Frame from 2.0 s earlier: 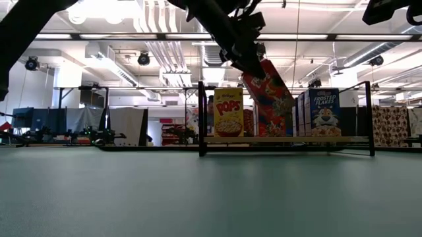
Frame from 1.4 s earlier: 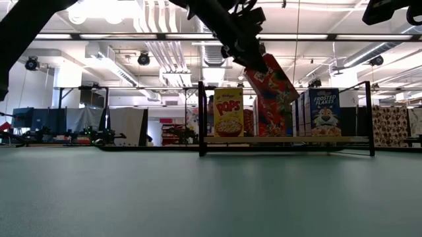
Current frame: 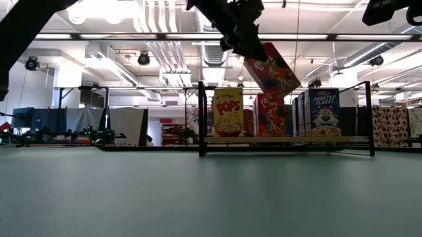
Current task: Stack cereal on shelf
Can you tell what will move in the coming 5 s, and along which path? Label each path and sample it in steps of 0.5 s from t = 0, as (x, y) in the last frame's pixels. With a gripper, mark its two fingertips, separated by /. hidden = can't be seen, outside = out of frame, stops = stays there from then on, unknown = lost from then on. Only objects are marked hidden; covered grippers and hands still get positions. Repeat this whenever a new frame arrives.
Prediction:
red Froot Loops cereal box: (272, 71) (272, 84) (273, 92) (270, 97) (269, 97) (261, 104) (256, 110) stops
robot's left gripper: (261, 59)/(264, 57) (262, 71)/(265, 70) (262, 80)/(266, 79) (259, 83)/(263, 83) (258, 85)/(262, 85) (259, 83)/(264, 83) (261, 81)/(267, 81) (265, 62)/(270, 60) (238, 21)/(240, 16) (188, 59)/(191, 60) (179, 67)/(183, 68)
robot's right gripper: outside outside outside outside outside outside outside outside (337, 17)/(337, 17) (304, 17)/(304, 17) (268, 36)/(268, 36)

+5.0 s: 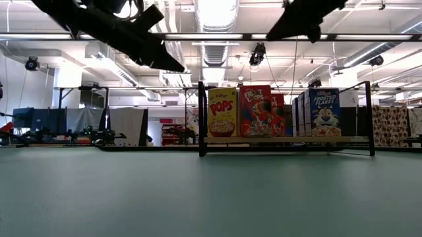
red Froot Loops cereal box: (256, 111) (256, 111) (256, 111) (256, 111) (261, 110) (267, 110) (272, 108) (273, 109) stops
robot's left gripper: (179, 67)/(183, 68) (178, 72)/(181, 74) stops
robot's right gripper: (268, 36)/(268, 36) (252, 63)/(252, 63) (249, 77)/(249, 77) (253, 81)/(252, 83) (253, 98)/(251, 98) (256, 94)/(255, 95) (273, 95)/(271, 96) (272, 94)/(270, 95) (274, 97)/(272, 98) stops

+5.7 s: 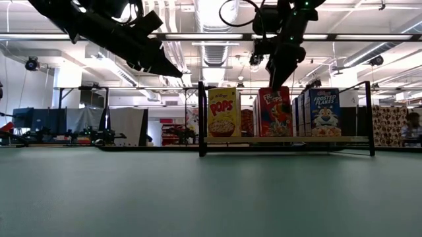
yellow Corn Pops cereal box: (224, 112) (224, 112) (224, 112) (224, 112) (224, 112) (226, 112) (227, 112) (227, 112) (228, 112) (232, 112) (233, 112)
robot's right gripper: (273, 94)/(270, 95) (269, 82)/(267, 85) (262, 76)/(262, 78) (227, 69)/(227, 69) (229, 88)/(229, 88) (233, 87)/(233, 87) (230, 81)/(230, 81) (221, 83)/(221, 83) (221, 90)/(221, 90) (227, 90)/(227, 90) (234, 80)/(234, 80)

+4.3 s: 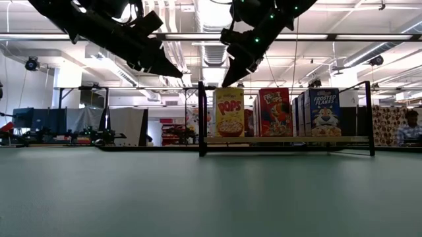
robot's left gripper: (177, 75)/(180, 76) (177, 75)/(180, 76) (177, 76)/(180, 76) (177, 75)/(180, 76) (177, 76)/(180, 76) (177, 76)/(180, 76) (179, 76)/(182, 75) (175, 73)/(176, 74) (153, 61)/(153, 58) (146, 60)/(145, 57) (145, 63)/(144, 60)
robot's right gripper: (222, 87)/(222, 87) (229, 84)/(229, 84) (247, 86)/(247, 86) (247, 92)/(247, 92) (245, 91)/(245, 91) (244, 86)/(244, 86) (244, 68)/(244, 68) (275, 63)/(275, 63) (308, 44)/(308, 44) (325, 42)/(325, 42) (335, 39)/(335, 39)

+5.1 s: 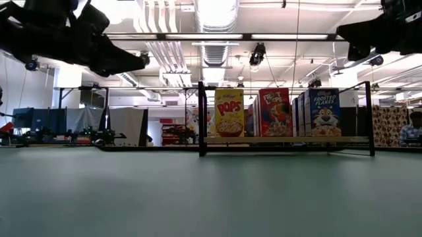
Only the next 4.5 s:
robot's left gripper: (144, 66)/(143, 63) (131, 51)/(127, 45) (114, 39)/(109, 32) (109, 46)/(103, 39) (110, 49)/(104, 43) stops
robot's right gripper: (336, 39)/(336, 39) (347, 42)/(347, 42) (352, 45)/(352, 45) (355, 45)/(355, 45) (350, 50)/(350, 50) stops

